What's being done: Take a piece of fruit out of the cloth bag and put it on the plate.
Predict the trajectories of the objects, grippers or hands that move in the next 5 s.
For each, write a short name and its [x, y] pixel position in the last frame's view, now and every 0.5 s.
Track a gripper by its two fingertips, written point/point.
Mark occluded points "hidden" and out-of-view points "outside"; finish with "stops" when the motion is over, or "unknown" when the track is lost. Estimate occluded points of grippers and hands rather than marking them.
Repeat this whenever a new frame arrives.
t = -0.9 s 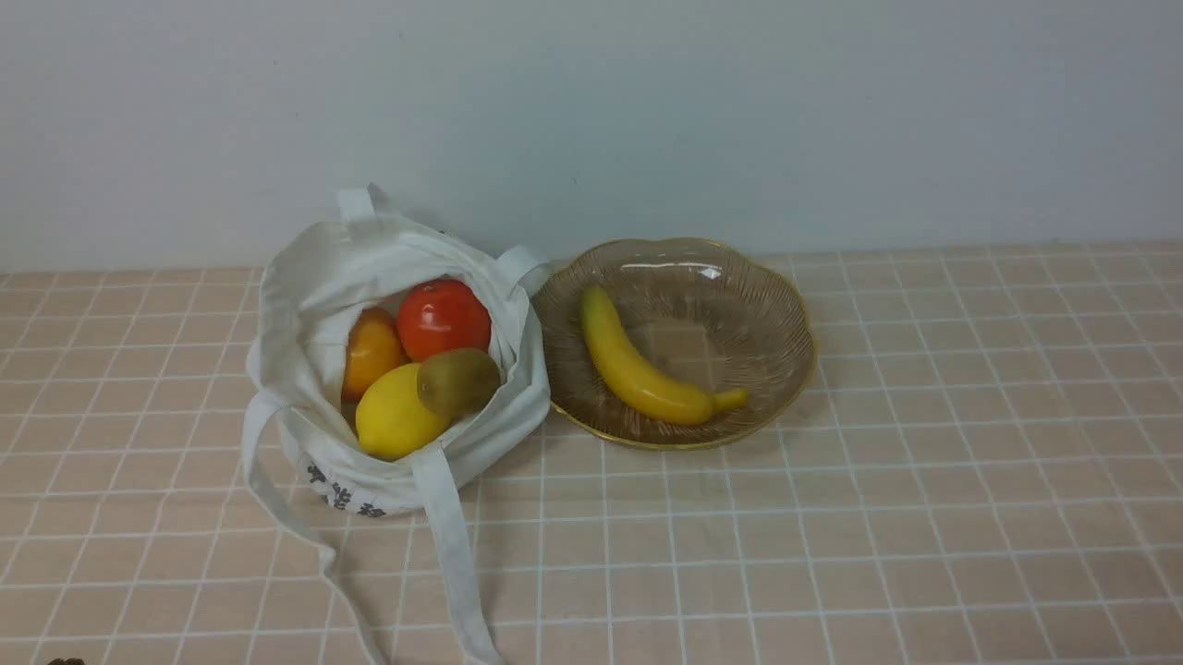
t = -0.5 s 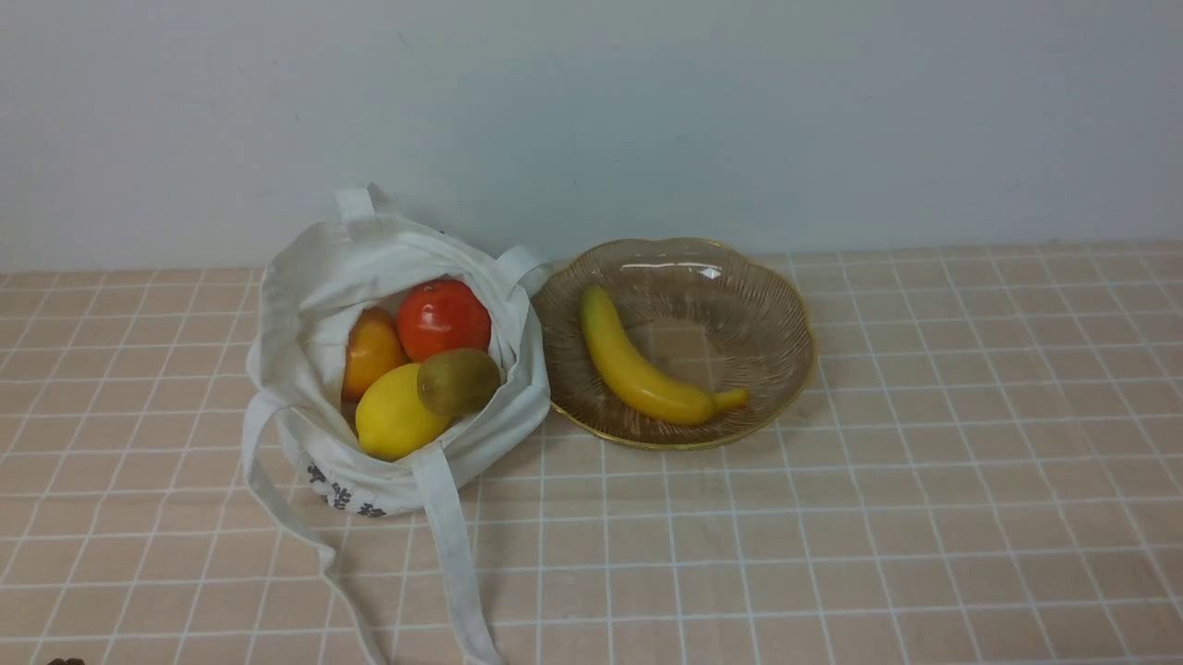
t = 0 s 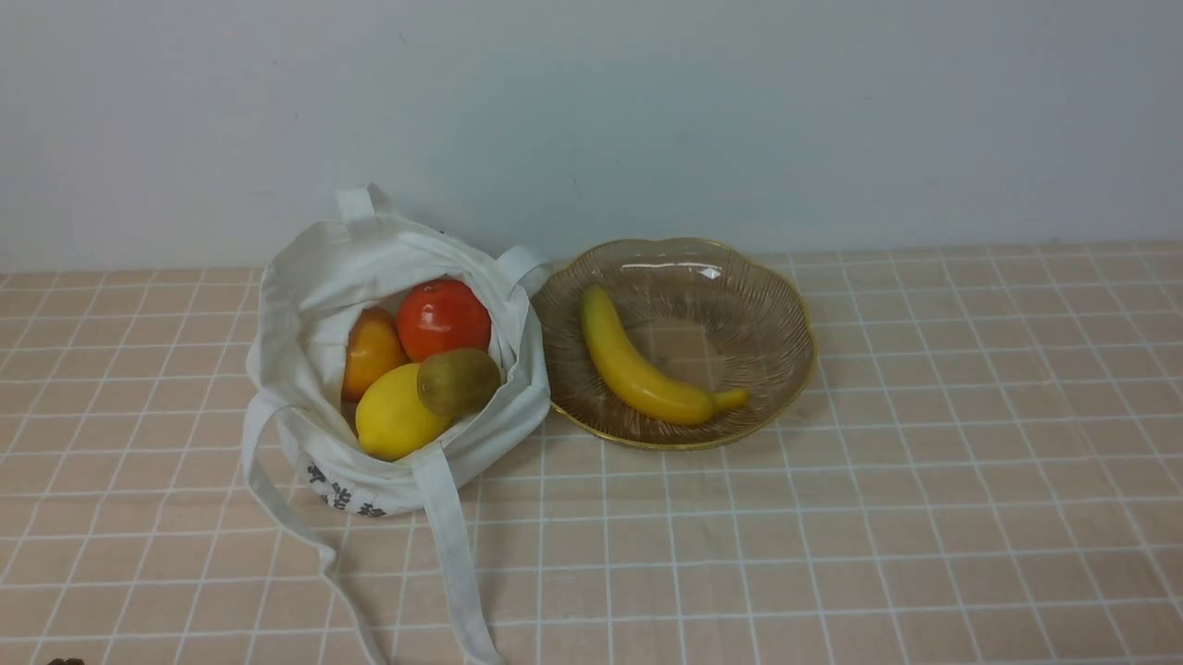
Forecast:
brown kiwi: [458, 382] [458, 382] [458, 382] [458, 382] [458, 382] [458, 382] [452, 381] [453, 304] [630, 229] [693, 334] [708, 307]
robot's left gripper: outside outside [147, 663]/[147, 663] [90, 533]/[90, 533] [274, 515]/[274, 515] [408, 395]/[423, 400] [423, 363]/[487, 389] [372, 311]/[421, 337] [608, 233]/[662, 236] [656, 315]/[725, 323] [625, 254]/[655, 263]

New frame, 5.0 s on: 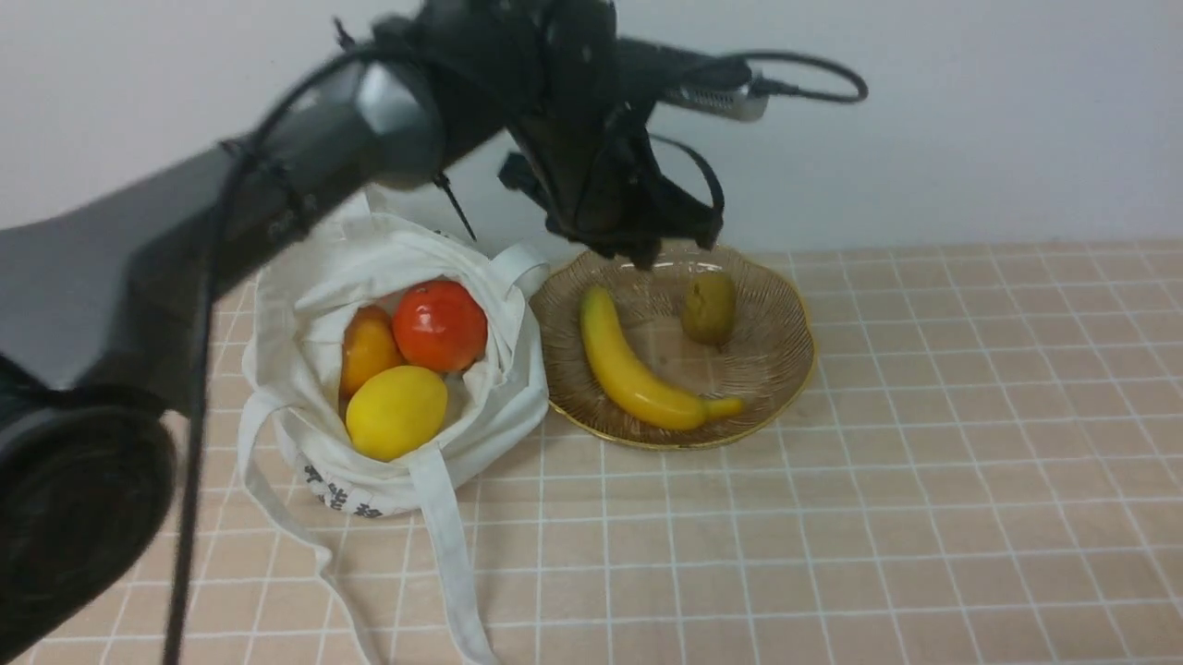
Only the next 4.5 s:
robot's left gripper: [625, 254]/[655, 263] [375, 97]/[375, 97] [222, 523]/[222, 523] [150, 637]/[150, 637] [105, 640]/[105, 640] outside outside stops

